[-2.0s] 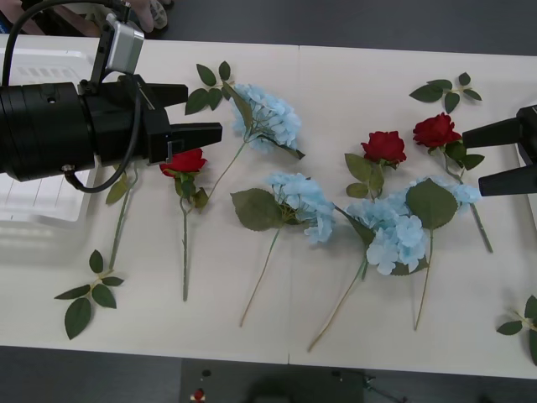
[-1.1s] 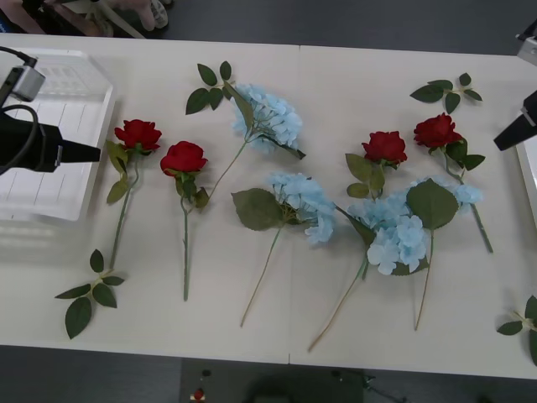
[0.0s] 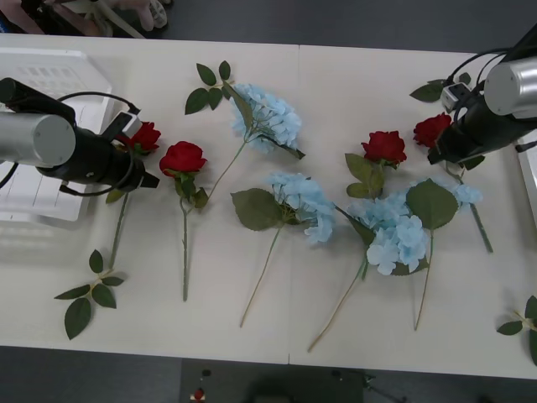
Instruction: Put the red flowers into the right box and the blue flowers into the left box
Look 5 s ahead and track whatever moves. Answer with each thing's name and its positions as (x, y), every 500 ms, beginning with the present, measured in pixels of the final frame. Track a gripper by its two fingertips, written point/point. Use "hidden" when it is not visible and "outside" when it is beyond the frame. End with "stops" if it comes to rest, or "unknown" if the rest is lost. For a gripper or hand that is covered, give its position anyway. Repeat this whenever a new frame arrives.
red rose: (131, 170) (133, 174) (131, 136) (198, 41) (345, 44) stops
red rose: (451, 157) (451, 157) (451, 159) (448, 158) (454, 144) hidden hidden hidden hidden hidden hidden
robot's left gripper: (155, 181)/(123, 166) (151, 184)/(138, 177) (131, 140)/(131, 140) outside (363, 4)/(363, 4) outside stops
robot's right gripper: (433, 159)/(474, 146) (438, 169)/(478, 151) (432, 171)/(470, 157) (445, 166)/(449, 165) (465, 134)/(466, 134) outside outside outside (495, 116)/(520, 101) (379, 132)/(404, 107) (312, 105)/(339, 81)

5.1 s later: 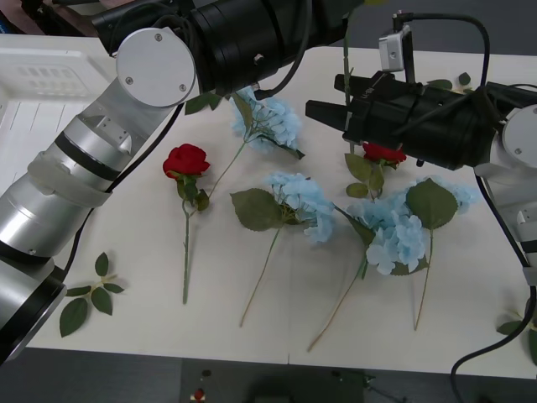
red rose: (347, 44) (355, 43) (362, 42) (472, 45) hidden hidden (534, 137) stops
red rose: (186, 192) (186, 192) (186, 192) (186, 192) (186, 192) (186, 192) (186, 192) (257, 148) (328, 104) (399, 60) (398, 56)
robot's left gripper: outside outside outside outside/(325, 5) (187, 189)/(160, 184) (215, 207)/(185, 191) (211, 206)/(190, 195) (188, 188)/(188, 188) (249, 0)/(249, 1) (412, 27)/(411, 27) (408, 18)/(407, 19)
robot's right gripper: (307, 103)/(332, 80) (309, 85)/(309, 84) (311, 86)/(311, 85) (466, 115)/(467, 115) outside outside outside (531, 199)/outside (494, 246)/(524, 249) (493, 207)/(520, 210) (528, 185)/outside

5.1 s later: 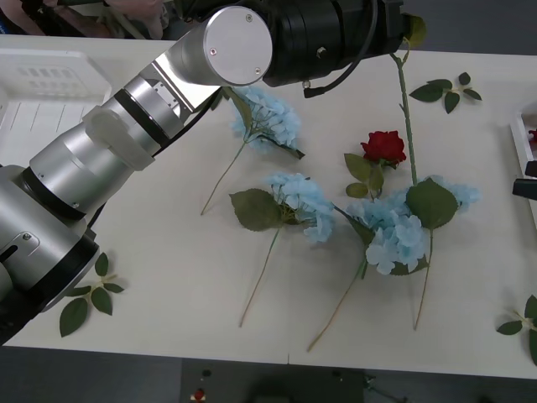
red rose: (398, 55) (398, 55) (395, 54) (393, 54) (397, 48) (410, 51) hidden hidden hidden hidden hidden
blue hydrangea: (260, 128) (260, 128) (260, 128) (260, 128) (260, 128) (260, 128) (260, 128) (260, 128) (263, 127) (224, 106) (80, 67)
robot's left gripper: (408, 18)/(408, 19) (408, 18)/(407, 18) (408, 18)/(407, 18) (408, 18)/(407, 18) (424, 12)/(393, 23) outside/(375, 12) (229, 105)/(198, 96) (258, 156)/(229, 135) (268, 161)/(261, 154) (236, 127)/(236, 127) outside
robot's right gripper: (517, 183)/(527, 168) (451, 158)/(458, 139) (371, 135)/(385, 115) (343, 120)/(347, 116) (346, 109)/(346, 108) (355, 116)/(356, 115) outside outside outside outside (505, 246)/(535, 239)

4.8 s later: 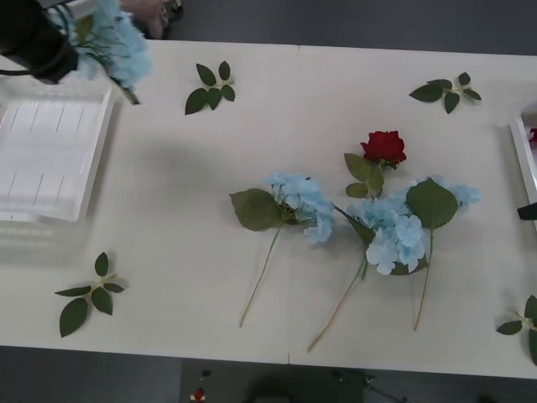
blue hydrangea: (96, 46) (55, 97) (47, 114) stops
blue hydrangea: (284, 218) (284, 218) (284, 218) (284, 218) (284, 218) (284, 218) (284, 218) (284, 218) (284, 193) (27, 74) (14, 128)
blue hydrangea: (433, 214) (433, 214) (433, 214) (436, 191) (441, 161) (445, 132) (415, 65) (391, 29) (371, 32) (368, 34) (344, 40)
robot's left gripper: (58, 60)/(58, 59) outside (39, 101)/(4, 70) (214, 151)/(194, 127) (268, 228)/(243, 201) (297, 251)/(272, 218) (293, 255)/(269, 222) (285, 243)/(277, 232) (268, 205)/(268, 205) outside outside
robot's right gripper: (523, 216)/outside (469, 256)/(500, 252) (433, 260)/(463, 251) (410, 265)/(440, 257) (424, 243)/(424, 243) (445, 187)/(445, 187) (397, 115)/(397, 114) (361, 77)/(361, 77) (339, 80)/(339, 80) (337, 82)/(337, 82) (308, 105)/(308, 105)

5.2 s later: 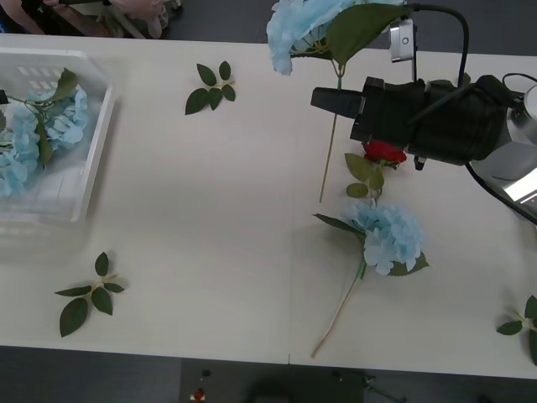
blue hydrangea: (334, 42) (322, 41) (309, 40) (301, 39) (300, 40) (300, 40) (281, 30) (175, 23) (75, 59) (10, 119) (27, 142)
robot's left gripper: outside (61, 132)/(31, 86) (177, 132)/(155, 109) (270, 219)/(248, 184) (301, 187)/(271, 156) (303, 168)/(295, 160) (298, 164)/(297, 164) (178, 133)/(178, 133) outside outside outside
robot's right gripper: (312, 93)/(312, 93) (308, 91)/(308, 91) (286, 91)/(286, 91) (278, 90)/(279, 90) (278, 90)/(279, 90) (278, 90)/(279, 90) (278, 89)/(280, 88) (286, 98)/(299, 91) (340, 162)/(355, 175) (354, 166)/(382, 174) (373, 158)/(409, 159)

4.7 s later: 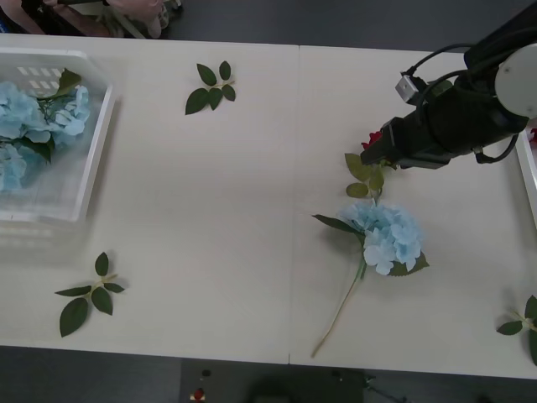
blue hydrangea: (18, 122) (32, 155) (40, 175) stops
blue hydrangea: (378, 248) (378, 248) (378, 248) (378, 248) (374, 242) (374, 228) (384, 207) (393, 186) (394, 182) stops
robot's left gripper: outside outside (153, 132)/(131, 114) (242, 152)/(214, 126) (216, 187)/(191, 148) (237, 188)/(211, 149) (209, 181)/(184, 143) stops
robot's right gripper: (364, 159)/(398, 163) (376, 166)/(413, 163) (367, 175)/(402, 172) (365, 184)/(397, 181) (379, 181)/(379, 181) (385, 139)/(386, 139) (466, 87)/(466, 87) outside outside outside (519, 164)/outside

